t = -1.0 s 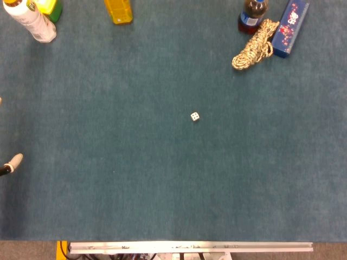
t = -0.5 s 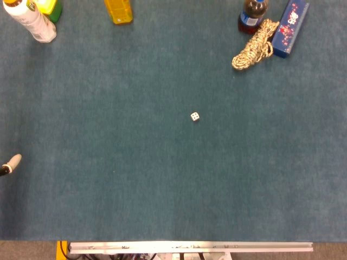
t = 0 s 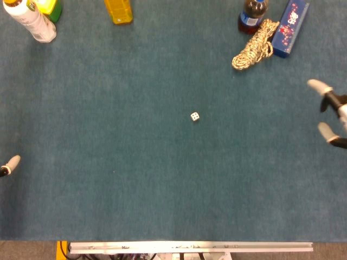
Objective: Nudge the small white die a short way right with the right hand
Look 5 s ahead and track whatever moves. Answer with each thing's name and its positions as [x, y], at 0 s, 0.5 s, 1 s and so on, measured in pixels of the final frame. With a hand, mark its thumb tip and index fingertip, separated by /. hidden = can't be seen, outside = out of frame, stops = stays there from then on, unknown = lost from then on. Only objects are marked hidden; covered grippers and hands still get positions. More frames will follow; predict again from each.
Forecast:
small white die: [195, 116] [195, 116] [195, 116] [195, 116] [195, 116] [195, 116] [199, 125] [200, 125] [201, 126] [205, 129] [212, 132]
right robot hand: [320, 125]/[310, 82] [273, 116]/[248, 97] [234, 113]/[216, 106] [212, 113]/[199, 108] [201, 113]/[190, 108] [202, 116]/[192, 113] [207, 127]/[195, 122] [206, 125]/[194, 120] [207, 127]/[194, 122] [214, 129]/[202, 123] [227, 129]/[213, 120]

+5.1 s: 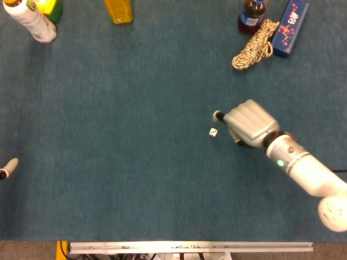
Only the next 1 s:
right robot hand: [229, 128]/[215, 120] [297, 106]/[284, 77] outside

